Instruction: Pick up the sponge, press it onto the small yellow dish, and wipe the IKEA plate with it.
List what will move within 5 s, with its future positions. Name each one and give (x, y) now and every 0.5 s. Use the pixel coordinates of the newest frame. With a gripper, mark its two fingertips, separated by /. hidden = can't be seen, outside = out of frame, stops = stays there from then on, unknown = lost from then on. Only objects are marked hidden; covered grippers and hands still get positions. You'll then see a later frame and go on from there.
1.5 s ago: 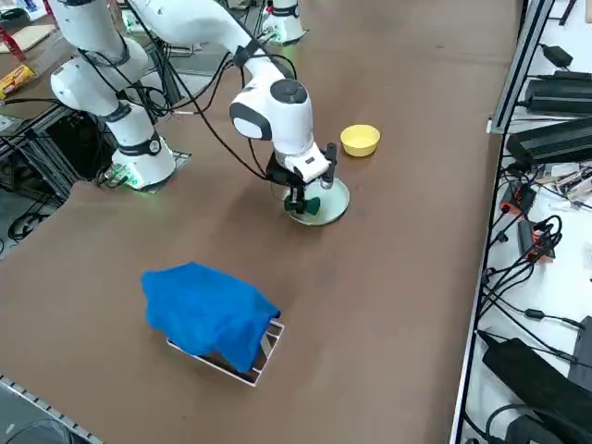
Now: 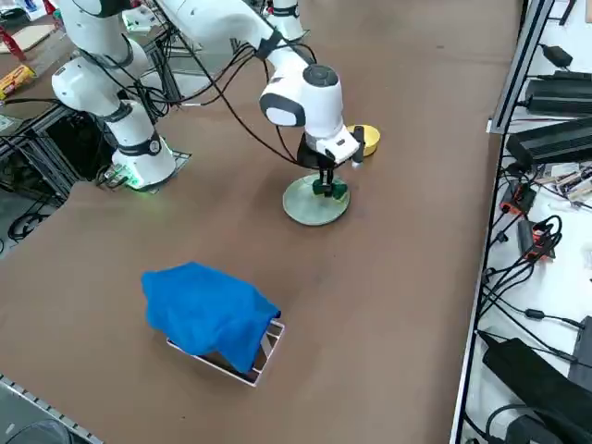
green and yellow sponge: (330, 191) (333, 178) (336, 166) (336, 149) (329, 119) (319, 113) (307, 113) (301, 115) (301, 118) stops
gripper: (328, 193)/(328, 191) (332, 186)/(332, 184) (337, 174)/(337, 171) (336, 153)/(336, 150) (328, 121)/(329, 119) (314, 118)/(315, 116) (304, 111)/(305, 109) (298, 120)/(299, 119) (299, 120)/(300, 118) (298, 124)/(299, 122) (297, 128)/(303, 118)

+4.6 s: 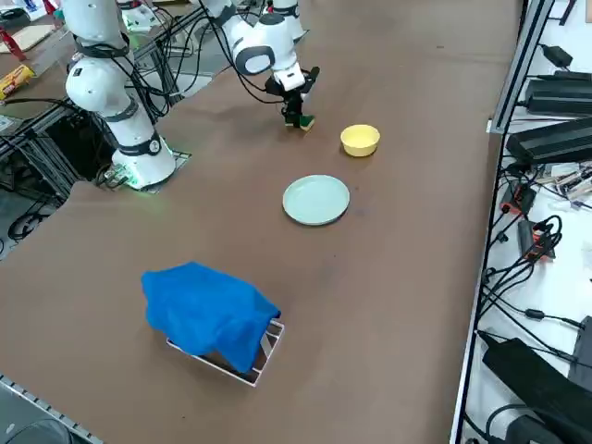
gripper: (298, 125)/(300, 122) (298, 128)/(305, 115) (306, 121)/(314, 103) (321, 109)/(331, 90) (340, 79)/(349, 61) (343, 67)/(357, 48) (336, 58)/(356, 39) (326, 52)/(350, 31) (308, 54)/(332, 32) (293, 54)/(314, 34) (294, 55)/(314, 34)

